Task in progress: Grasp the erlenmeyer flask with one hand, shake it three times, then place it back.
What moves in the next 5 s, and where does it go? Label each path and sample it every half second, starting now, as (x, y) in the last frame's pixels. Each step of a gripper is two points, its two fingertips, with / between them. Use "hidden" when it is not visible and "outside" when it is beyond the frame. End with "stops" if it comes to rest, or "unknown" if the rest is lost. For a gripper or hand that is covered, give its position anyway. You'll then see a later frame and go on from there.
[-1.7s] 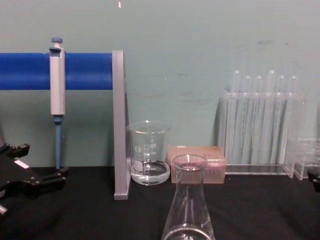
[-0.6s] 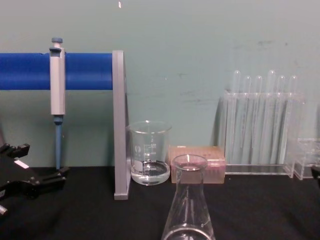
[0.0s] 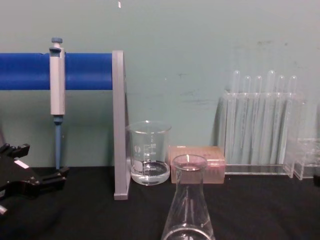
robot's right gripper: (319, 177)/outside (292, 178)/outside (263, 185)/(288, 158) (232, 188)/(255, 159) (210, 187)/(234, 159) (191, 183)/(215, 158) (175, 182)/(199, 158) (172, 184)/(196, 161) stops

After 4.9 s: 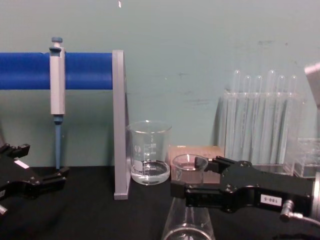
glass erlenmeyer flask: (189, 215) (189, 215) (189, 215) (190, 215) (188, 211) (188, 197) (201, 161) (220, 150) (223, 151) (216, 153) (193, 160)
robot's right gripper: (172, 184)/(196, 161) (172, 184)/(196, 161) (175, 180)/(191, 164) (178, 177)/(189, 166) (178, 177)/(189, 166) (177, 157)/(189, 147) (196, 115)/(210, 108) (216, 106)/(230, 101) (219, 108)/(234, 103) (213, 110)/(228, 105) (186, 115)/(200, 108)

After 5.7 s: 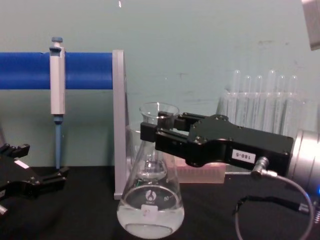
glass erlenmeyer flask: (153, 175) (178, 162) (242, 140) (299, 143) (262, 150) (225, 157) (192, 164) (193, 160) (243, 145) (300, 143) (303, 143)
robot's right gripper: (144, 127)/(159, 117) (170, 116)/(185, 108) (236, 99)/(251, 94) (294, 101)/(311, 97) (296, 102)/(313, 97) (235, 108)/(250, 102) (183, 118)/(198, 110) (181, 117)/(196, 109) (235, 102)/(250, 96) (305, 100)/outside (307, 101)/outside

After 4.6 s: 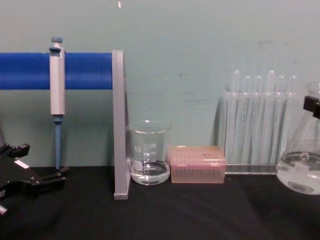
glass erlenmeyer flask: (311, 143) (301, 143) (238, 151) (220, 157) (201, 163) (200, 163) (199, 172) (199, 184) (198, 199) (197, 205) (195, 209)
robot's right gripper: (310, 101)/outside (296, 102)/(313, 97) (236, 107)/(251, 102) (197, 116)/(212, 109) (194, 116)/(208, 110) (193, 116)/(207, 109) (192, 124)/(206, 117) (191, 140)/(205, 133) (189, 156)/(202, 148) (186, 163)/(200, 155) (186, 167)/(198, 159)

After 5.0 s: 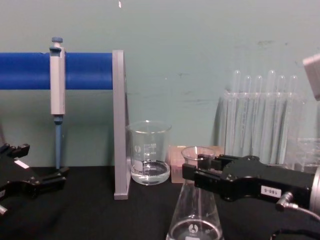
robot's right gripper: (186, 167)/(198, 159) (185, 171)/(198, 162) (186, 173)/(199, 164) (186, 173)/(199, 164) (186, 173)/(199, 165) (183, 178)/(202, 165) (179, 180)/(207, 161) (178, 180)/(207, 160) (180, 185)/(208, 165) (206, 196)/(232, 173) (253, 181)/(281, 163)

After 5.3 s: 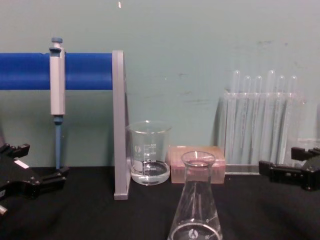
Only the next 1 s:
robot's right gripper: (262, 165)/(294, 151) (253, 171)/(286, 159) (248, 176)/(282, 165)

